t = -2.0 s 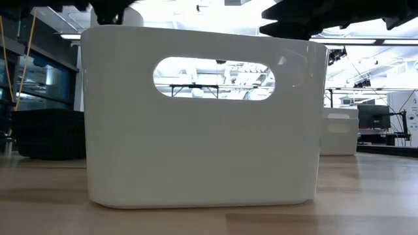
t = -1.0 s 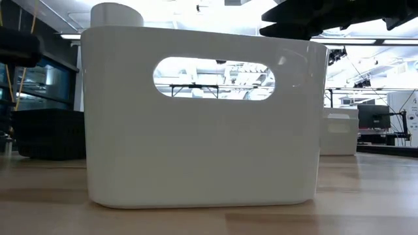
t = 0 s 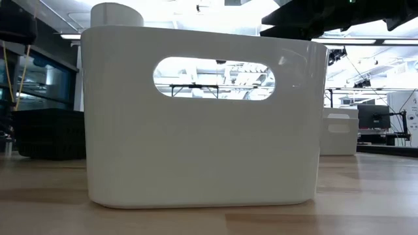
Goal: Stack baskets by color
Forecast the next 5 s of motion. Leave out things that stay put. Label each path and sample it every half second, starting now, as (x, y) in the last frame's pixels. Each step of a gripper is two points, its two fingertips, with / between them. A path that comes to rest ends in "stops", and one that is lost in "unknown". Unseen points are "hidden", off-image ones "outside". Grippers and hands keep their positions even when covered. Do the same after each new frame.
green plastic basket: hidden hidden hidden hidden hidden (138, 2) (150, 4) (154, 6) (155, 9) (187, 46) (193, 72)
robot's left gripper: outside outside outside outside outside outside outside outside (154, 4)/(154, 4) (180, 55)/(180, 55) (181, 74)/(181, 74)
robot's right gripper: (261, 23)/(260, 35) (261, 23)/(260, 35) (261, 24)/(261, 36) (261, 24)/(261, 36) (262, 26)/(261, 38) (262, 26)/(261, 38) (260, 9)/(259, 23) (260, 23)/(260, 28) (260, 28)/(260, 28) stops

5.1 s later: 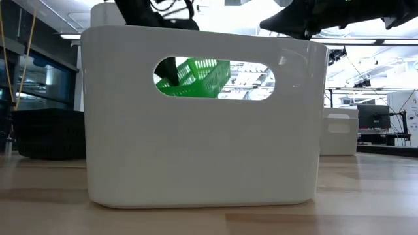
green plastic basket: (194, 77) (199, 93) hidden hidden hidden hidden hidden hidden hidden hidden hidden
robot's left gripper: (180, 78)/(180, 78) (179, 88)/(179, 88) (181, 98)/(181, 98) (179, 98)/(182, 98) (181, 87)/(190, 85) (193, 17)/(198, 9) (170, 15)/(170, 6) (168, 28)/(168, 20) (172, 35)/(174, 26) (162, 89)/(164, 88) (159, 117)/(158, 116)
robot's right gripper: (260, 25)/(260, 25) (264, 15)/(264, 15) (264, 17)/(264, 17) (264, 18)/(264, 18) (264, 18)/(264, 18) (264, 21)/(264, 21) (264, 20)/(264, 20) (265, 22)/(265, 22) (265, 24)/(265, 24) (265, 24)/(265, 24) (266, 29)/(266, 29)

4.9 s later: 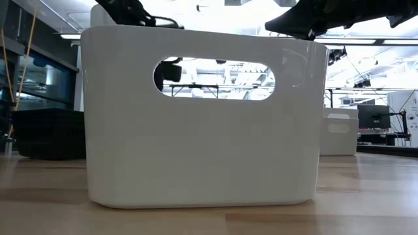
green plastic basket: hidden hidden hidden hidden (182, 68) (195, 91) (197, 114) (195, 112) hidden hidden hidden
robot's left gripper: (160, 113)/(160, 113) (155, 128)/(152, 130) (152, 130)/(152, 130) (174, 102)/(174, 102) (190, 47)/(190, 47) (192, 80)/(192, 80) (190, 101)/(190, 101) (189, 98)/(189, 99) (194, 83)/(183, 87) (194, 18)/(189, 11) (163, 3)/outside
robot's right gripper: (265, 27)/(265, 27) (266, 29)/(266, 29) (266, 29)/(266, 29) (266, 29)/(266, 29) (264, 23)/(264, 23) (264, 15)/(264, 15) stops

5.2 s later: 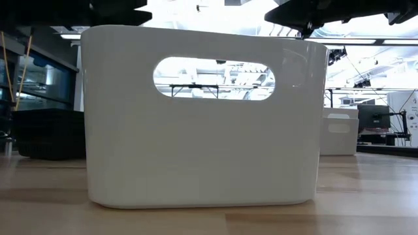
white bin with handle slots: (204, 117) (204, 117) (204, 117) (204, 117) (205, 118) (209, 118) (260, 121) (328, 117) (323, 73) (292, 25) (271, 21)
robot's left gripper: (157, 8)/outside (157, 5)/outside (157, 3)/outside (157, 3)/outside (157, 3)/outside (157, 3)/outside (157, 3)/outside (157, 4)/outside (157, 4)/outside (156, 0)/outside outside
robot's right gripper: (264, 18)/(264, 18) (263, 16)/(262, 21) (247, 24)/(256, 47) (247, 100)/(264, 111) (245, 122)/(264, 130) (244, 138)/(263, 144) (259, 143)/(262, 143) (282, 109)/(282, 109) (280, 93)/(280, 93) outside outside

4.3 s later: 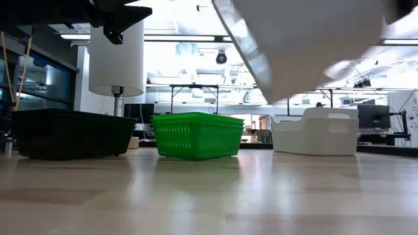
white bin with handle slots: (300, 26) (279, 23) (258, 19) (255, 18) (267, 32) (298, 61) (308, 84) (309, 91) (309, 91) (312, 95) (315, 101)
robot's left gripper: (157, 3)/outside outside outside stops
robot's right gripper: (244, 31)/(244, 31) outside outside (242, 3)/(242, 3) (272, 33)/(272, 33) (303, 68)/(303, 68) (316, 91)/(316, 91) (313, 97)/(313, 97) (314, 97)/(314, 97) (320, 97)/(320, 97) (322, 108)/(322, 108)

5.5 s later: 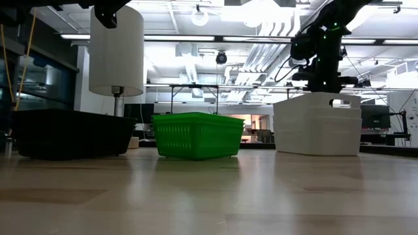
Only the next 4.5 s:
robot's left gripper: outside outside outside outside outside outside outside outside (127, 22)/(127, 22) (118, 40)/(118, 40)
robot's right gripper: (319, 108)/(324, 108) (325, 106)/(339, 105) (303, 54)/(312, 63) (285, 8)/(277, 27) (276, 5)/(270, 24) (273, 14)/(272, 20) (273, 20)/(273, 20) (273, 23)/(273, 23) stops

